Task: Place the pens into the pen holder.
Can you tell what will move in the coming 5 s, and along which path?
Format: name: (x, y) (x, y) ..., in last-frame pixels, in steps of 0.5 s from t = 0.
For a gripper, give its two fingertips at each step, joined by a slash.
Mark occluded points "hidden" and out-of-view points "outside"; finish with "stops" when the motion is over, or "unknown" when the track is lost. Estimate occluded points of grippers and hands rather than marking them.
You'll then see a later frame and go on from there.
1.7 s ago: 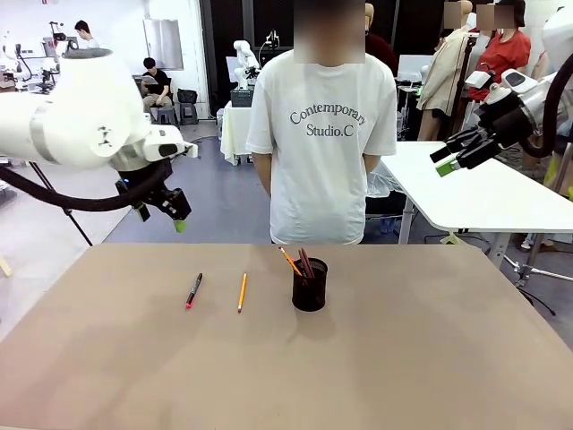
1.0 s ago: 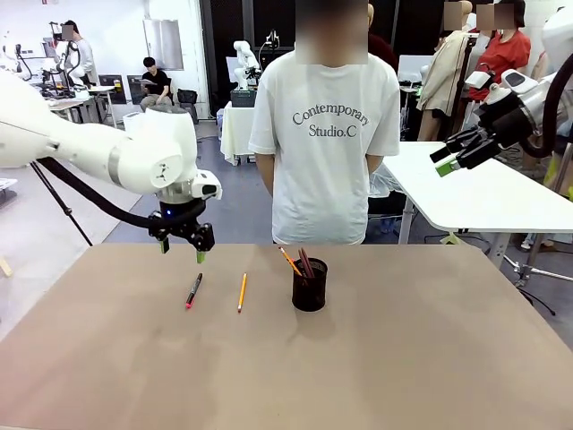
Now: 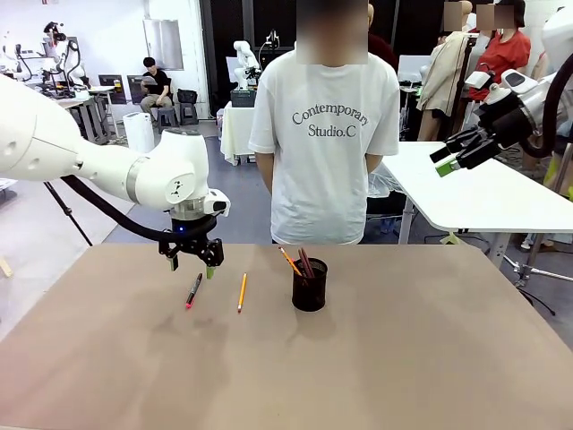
black marker with red end: (194, 291) (194, 291) (194, 291) (194, 291) (194, 291) (192, 292) (192, 290) (201, 279) (223, 255) (246, 232) (261, 223)
robot's left gripper: (210, 277)/(177, 269) (212, 282)/(180, 274) (214, 278)/(183, 271) (216, 280)/(185, 274) (214, 284)/(185, 279) (209, 283)/(196, 281) (197, 286)/(193, 286) (209, 273)/(206, 273) (225, 245)/(221, 246) (255, 219)/(253, 220) (265, 210)/(263, 210)

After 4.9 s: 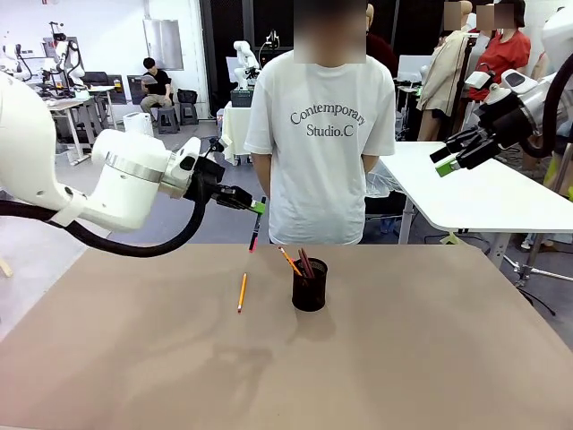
black marker with red end: (258, 225) (275, 216) (293, 208) (308, 223) (316, 234) (317, 245) (315, 266) (314, 279) stops
robot's left gripper: (264, 210)/(263, 210) (269, 209)/(268, 210) (298, 192)/(296, 192) (314, 210)/(312, 208) (322, 219)/(320, 217) (322, 231)/(321, 229) (322, 233)/(316, 226) (321, 236)/(309, 223) (322, 237)/(310, 223) (311, 232)/(298, 217) (265, 233)/(248, 216)

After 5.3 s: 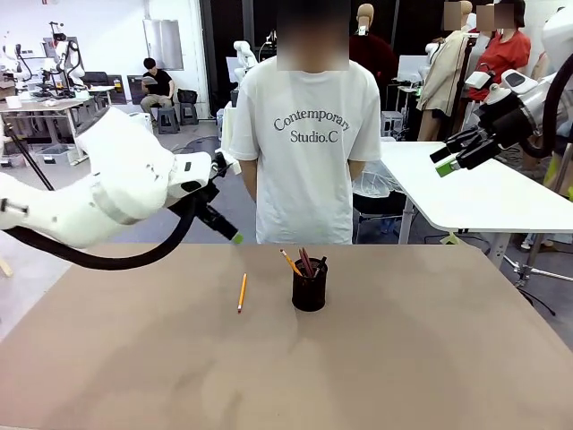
robot's left gripper: (238, 242)/(218, 225) (218, 271)/(196, 253) (225, 269)/(202, 252) (230, 272)/(201, 261) (245, 275)/(213, 268) (255, 275)/(222, 271) (256, 276)/(224, 272) (260, 282)/(227, 282) (260, 281)/(227, 282) (255, 284)/(235, 284) (247, 283)/(244, 283)

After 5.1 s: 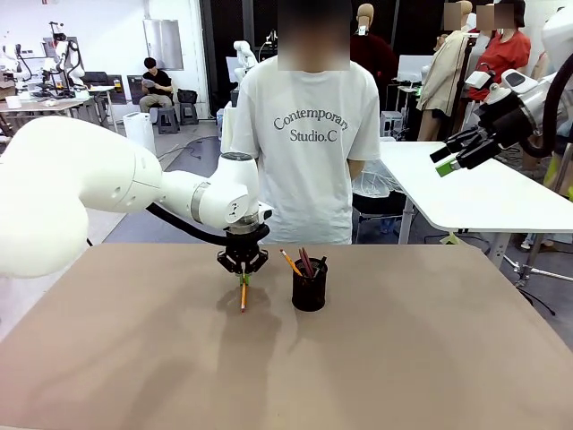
yellow pencil: (244, 291) (241, 288) (232, 269) (243, 249) (246, 247) (256, 234) (291, 192) (297, 203) (305, 206) (310, 211) (314, 217)
robot's left gripper: (247, 283)/(244, 283) (245, 282)/(242, 282) (240, 259)/(237, 259) (253, 233)/(251, 233) (257, 232)/(255, 232) (267, 222)/(265, 223) (294, 170)/(293, 171) (300, 186)/(300, 186) (309, 190)/(308, 190) (309, 190)/(308, 189) (317, 202)/(316, 202)

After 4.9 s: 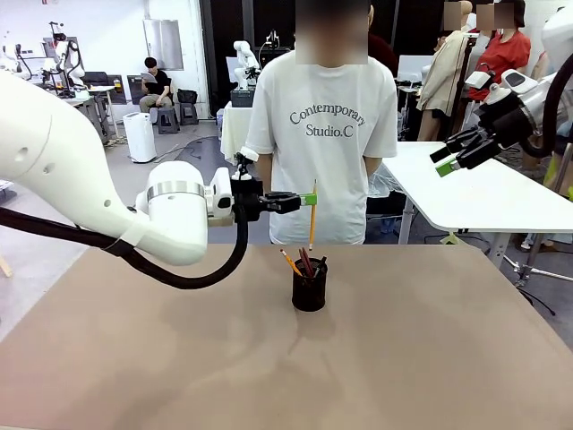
yellow pencil: (313, 215) (315, 226) (314, 238) (313, 255) (315, 274) stops
robot's left gripper: (316, 199)/(315, 199) (320, 208)/(319, 207) (319, 222)/(318, 221) (318, 226)/(315, 222) (317, 227)/(309, 214) (316, 222)/(305, 206) (316, 223)/(305, 207) (292, 232)/(289, 212) (251, 214)/(251, 196) (235, 201)/(235, 186) (228, 188)/(227, 173)

